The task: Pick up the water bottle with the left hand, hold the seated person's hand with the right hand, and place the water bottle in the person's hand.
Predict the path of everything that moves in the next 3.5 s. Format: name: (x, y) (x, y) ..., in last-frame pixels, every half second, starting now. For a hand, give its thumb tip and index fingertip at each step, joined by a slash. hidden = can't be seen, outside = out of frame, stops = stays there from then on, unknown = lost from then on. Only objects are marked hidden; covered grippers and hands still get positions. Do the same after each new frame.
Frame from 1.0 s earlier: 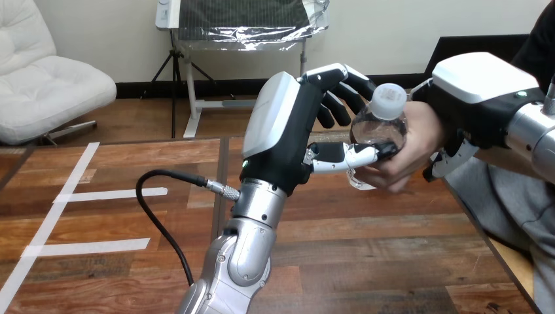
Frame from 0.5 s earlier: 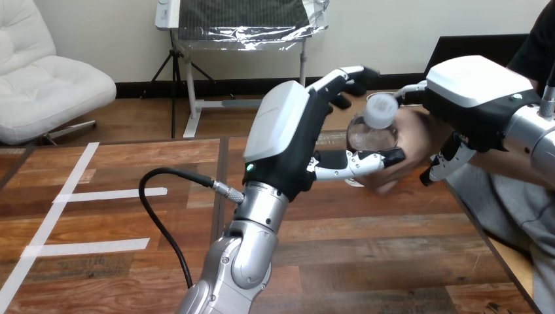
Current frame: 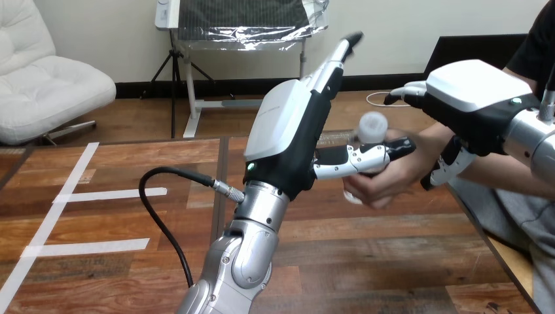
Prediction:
clear water bottle with white cap: (365, 159) (373, 185) (387, 205) (393, 200) (395, 200) (398, 200) stops
left robot hand: (414, 145)/(361, 35) (412, 144)/(363, 37) (411, 142)/(370, 45) (400, 142)/(362, 53) (368, 153)/(339, 77) (326, 165)/(306, 102) (301, 169)/(282, 107) (284, 193)/(269, 133)
right robot hand: (425, 186)/(386, 101) (425, 194)/(386, 111) (427, 199)/(388, 114) (421, 195)/(392, 107) (395, 179)/(382, 96) (371, 156)/(364, 91) (370, 143)/(353, 99) (370, 151)/(348, 111)
human hand on the right: (375, 139)/(344, 180) (381, 164)/(352, 198) (393, 182)/(365, 209) (399, 179)/(371, 202) (400, 178)/(373, 199) (402, 178)/(376, 199) stops
human hand on the left: outside (371, 154)/(364, 161) (371, 156)/(364, 162) (372, 157)/(365, 163) (373, 160)/(366, 166) (370, 161)/(363, 167) (366, 163)/(359, 168) (364, 164)/(357, 169)

